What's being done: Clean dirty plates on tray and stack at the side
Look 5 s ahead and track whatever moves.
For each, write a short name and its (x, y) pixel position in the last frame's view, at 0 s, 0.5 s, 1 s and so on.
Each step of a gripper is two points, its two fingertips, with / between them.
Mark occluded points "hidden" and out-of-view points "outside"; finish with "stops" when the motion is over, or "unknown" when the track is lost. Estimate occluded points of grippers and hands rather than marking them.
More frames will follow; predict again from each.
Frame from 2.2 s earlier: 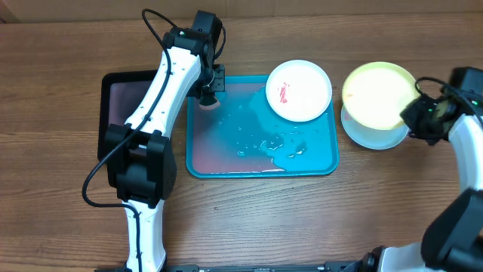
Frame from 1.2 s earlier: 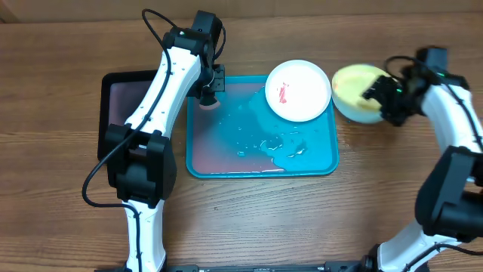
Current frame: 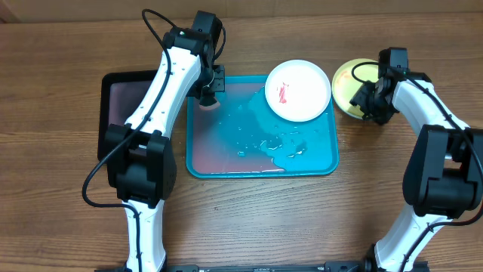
yellow plate: (364, 88) (371, 108) (374, 114) stops
white plate: (298, 91) (298, 91) (298, 91) (298, 91) (281, 107) (257, 128) (250, 134) (246, 131) (243, 119) stops
green and pink sponge: (209, 99) (209, 99) (209, 99) (209, 99) (209, 99) (209, 99) (209, 99) (214, 104) (224, 116) (235, 123) (228, 122)
robot's left gripper: (208, 93)/(209, 93) (208, 93)/(208, 93) (208, 93)/(208, 93) (209, 93)/(209, 93) (209, 93)/(209, 93) (209, 93)/(209, 93) (209, 93)/(209, 93) (209, 93)/(209, 93) (225, 111)/(225, 111) (239, 122)/(239, 122) (222, 107)/(222, 107)
robot's right gripper: (358, 105)/(372, 117) (365, 126)/(381, 140) (348, 92)/(368, 106) (314, 110)/(327, 118) (315, 117)/(316, 117) (278, 135)/(285, 136) (273, 122)/(285, 120) (277, 126)/(277, 126) stops

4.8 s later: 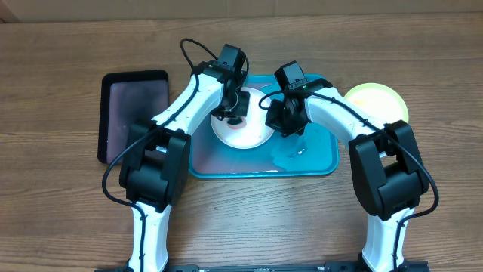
white plate: (243, 118) (243, 119) (243, 119) (244, 121) (242, 122) (239, 124) (237, 128) stops
green and pink sponge: (235, 119) (221, 125) (241, 113) (226, 125) (229, 123) (234, 125) (235, 138) (224, 128) (236, 127) (235, 127) (231, 131)
robot's left gripper: (235, 112)/(235, 112) (222, 121)/(222, 121) (243, 107)/(244, 107) (221, 120)/(221, 120) (247, 126)/(247, 126) (219, 120)/(219, 120) (243, 136)/(243, 136) (224, 119)/(224, 119) (232, 142)/(232, 142) (237, 119)/(237, 119) (225, 134)/(225, 134)

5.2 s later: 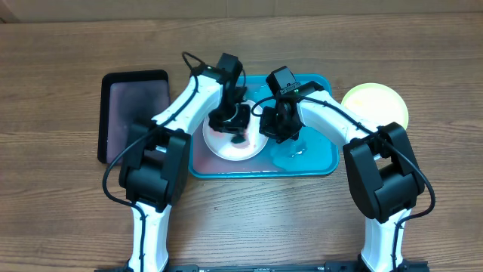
white plate: (235, 129) (235, 129) (244, 134) (275, 120) (287, 115) (290, 108) (294, 102) (349, 88) (383, 100) (374, 114) (374, 114)
green and pink sponge: (238, 134) (220, 123) (205, 97) (208, 102) (209, 105) (209, 105) (209, 105) (209, 105) (209, 105) (208, 106) (159, 103)
robot's left gripper: (243, 131)/(243, 131) (218, 118)/(218, 118) (204, 91)/(204, 91) (208, 97)/(208, 97) (209, 99)/(209, 99) (209, 99)/(209, 99) (209, 99)/(209, 99) (209, 99)/(209, 99) (209, 99)/(209, 99) (207, 100)/(208, 100) (149, 90)/(149, 90)
robot's right gripper: (269, 136)/(270, 136) (269, 136)/(269, 136) (280, 138)/(280, 138) (317, 118)/(317, 118) (324, 113)/(324, 113) (329, 106)/(329, 106) (327, 110)/(327, 110) (384, 108)/(384, 108) (408, 124)/(408, 124) (390, 124)/(405, 142) (342, 96)/(370, 114)

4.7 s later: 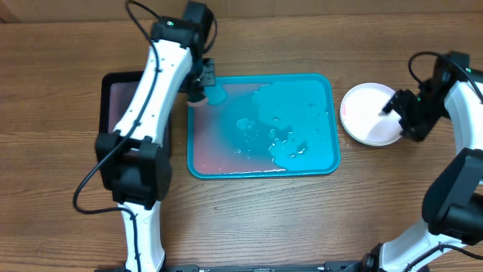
green and pink sponge: (196, 95) (134, 108) (136, 119) (137, 126) stops
robot's left gripper: (194, 89)/(194, 89) (132, 104)/(132, 104) (125, 127)/(143, 126) (94, 92)/(134, 86) (80, 59)/(126, 47) stops
robot's right gripper: (380, 116)/(399, 135) (330, 97)/(361, 114) (329, 98)/(360, 115) (341, 75)/(376, 92) (400, 64)/(446, 85) (420, 90)/(470, 108) (416, 73)/(467, 82) (362, 125)/(403, 122) (348, 151)/(384, 148) (342, 155)/(377, 152) (342, 155)/(377, 152)

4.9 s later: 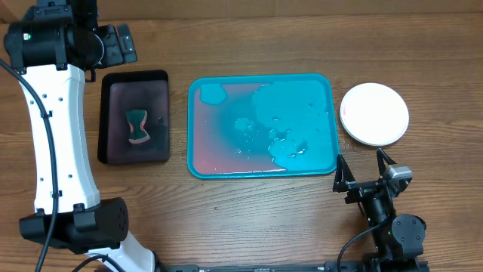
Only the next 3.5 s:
robot's left gripper: (82, 60)/(127, 49) (65, 55)/(123, 45) (45, 109)/(109, 99) (99, 139)/(149, 137) (117, 155)/(161, 153) (126, 160)/(167, 159) stops

